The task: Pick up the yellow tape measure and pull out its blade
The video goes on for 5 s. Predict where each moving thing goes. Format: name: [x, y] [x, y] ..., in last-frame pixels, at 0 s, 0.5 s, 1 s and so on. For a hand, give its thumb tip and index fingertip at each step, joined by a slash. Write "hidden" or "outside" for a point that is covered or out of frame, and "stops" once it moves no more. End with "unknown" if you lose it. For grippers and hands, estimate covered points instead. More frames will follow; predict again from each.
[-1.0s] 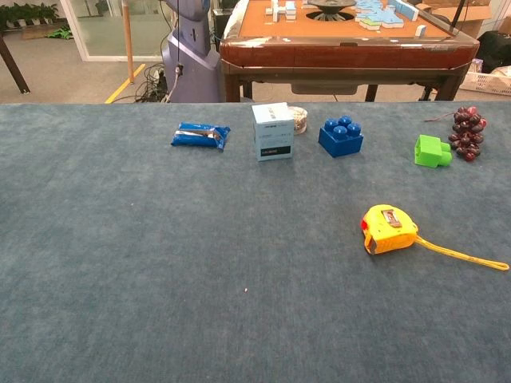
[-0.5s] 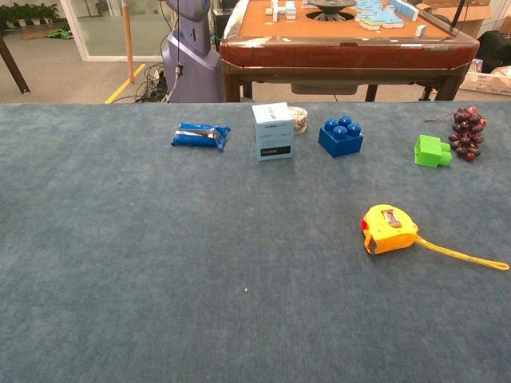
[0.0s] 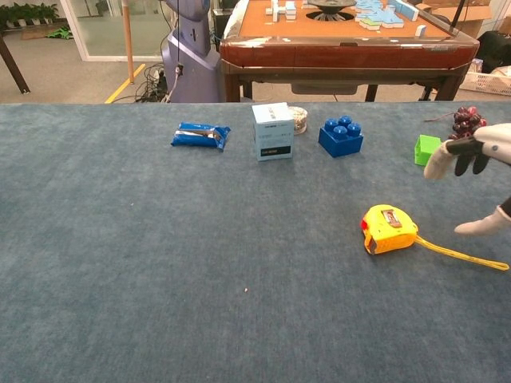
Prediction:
yellow tape measure: [390, 229] [390, 229] [391, 230] [397, 239] [398, 239] [395, 238] [352, 196] [285, 155] [223, 132] [196, 127] [182, 131]
left robot hand: outside outside outside outside outside outside outside [46, 124]/[55, 44] [98, 123]/[104, 51] [124, 124]/[126, 57] [141, 131]/[141, 66]
right robot hand: [456, 231]/[428, 176] [413, 240]/[388, 192] [396, 252]/[370, 202] [407, 269]/[378, 215] [402, 264]/[376, 215] [397, 260]/[376, 217] [352, 217]/[336, 175] [284, 174]/[275, 133] [222, 150]/[220, 110] [191, 146]/[197, 104] [176, 149]/[185, 108]

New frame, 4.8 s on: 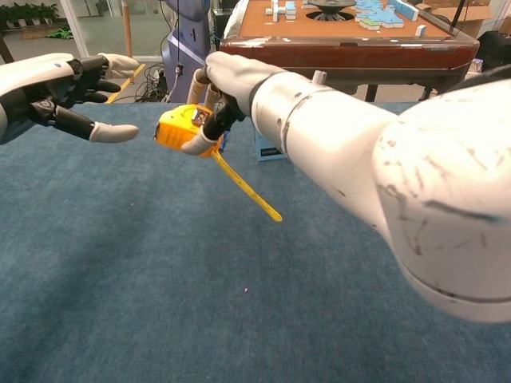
yellow tape measure: [188, 129] [171, 133] [167, 136] [170, 134] [173, 136] [175, 137] [180, 134] [186, 133] [190, 133] [193, 132] [214, 136]
left robot hand: [137, 130]/[138, 65] [148, 133]/[145, 69] [152, 138]/[149, 73] [144, 135]/[139, 72] [137, 133]/[132, 73] [130, 132]/[124, 73] [107, 124]/[104, 75] [90, 118]/[91, 89] [84, 116]/[87, 108] [83, 116]/[83, 111] [70, 113]/[69, 109]
right robot hand: [183, 148]/[191, 107] [162, 152]/[173, 111] [158, 154]/[170, 113] [162, 152]/[174, 113] [166, 154]/[177, 114] [168, 155]/[178, 116] [173, 152]/[183, 113] [178, 150]/[188, 111] [183, 150]/[193, 111] [186, 150]/[195, 111] [208, 154]/[215, 115]

